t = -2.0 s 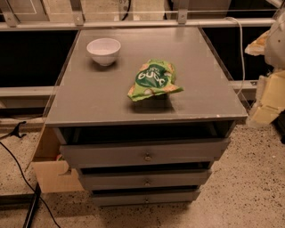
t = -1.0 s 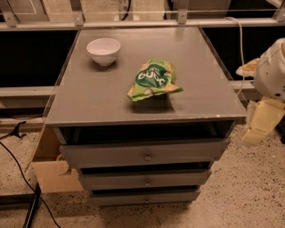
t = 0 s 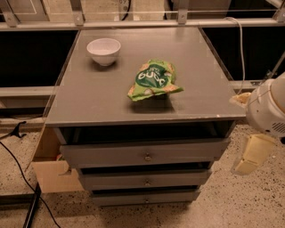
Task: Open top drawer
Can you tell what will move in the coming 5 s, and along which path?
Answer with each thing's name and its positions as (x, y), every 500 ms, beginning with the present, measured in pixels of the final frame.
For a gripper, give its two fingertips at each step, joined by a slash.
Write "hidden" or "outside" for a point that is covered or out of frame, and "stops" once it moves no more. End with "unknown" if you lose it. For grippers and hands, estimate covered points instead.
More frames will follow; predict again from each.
robot gripper: (231, 101)/(236, 172) (228, 119)/(230, 191) (222, 138)/(220, 212) (213, 143)/(211, 215) (204, 144)/(206, 212) (204, 142)/(205, 210) (201, 139)/(200, 203) (196, 137)/(195, 197) (192, 134)/(191, 192) (187, 131)/(188, 186) (182, 130)/(184, 183)

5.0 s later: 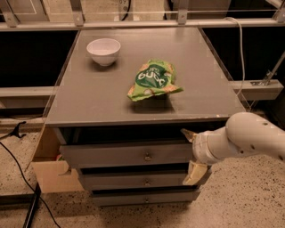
robot gripper: (182, 130)/(184, 183) (177, 131)/(183, 183) (176, 131)/(183, 183) (177, 133)/(188, 185) (180, 136)/(195, 189) (183, 138)/(200, 193) (183, 140)/(203, 196) (186, 144)/(205, 200) (188, 148)/(206, 207) (190, 147)/(206, 210) (194, 138)/(201, 205)

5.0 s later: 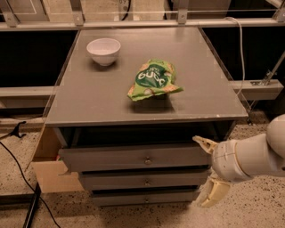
robot gripper: (194, 138)/(201, 205) (189, 133)/(194, 199) (184, 131)/(187, 194) (181, 131)/(184, 191) (178, 132)/(181, 188) (176, 132)/(179, 186) (175, 133)/(180, 185) (176, 134)/(183, 189) (178, 136)/(185, 192) (180, 139)/(189, 196) (181, 142)/(193, 200)

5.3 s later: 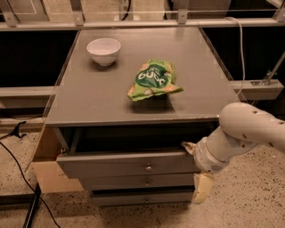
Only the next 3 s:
grey wooden drawer: (145, 141) (145, 143) (145, 145) (145, 148) (146, 152) (146, 160) (147, 165)
robot gripper: (182, 144)/(196, 203) (183, 147)/(199, 206) (184, 150)/(202, 210) (185, 153)/(206, 214) (187, 158)/(210, 219) (198, 168)/(226, 226) (208, 176)/(241, 226)

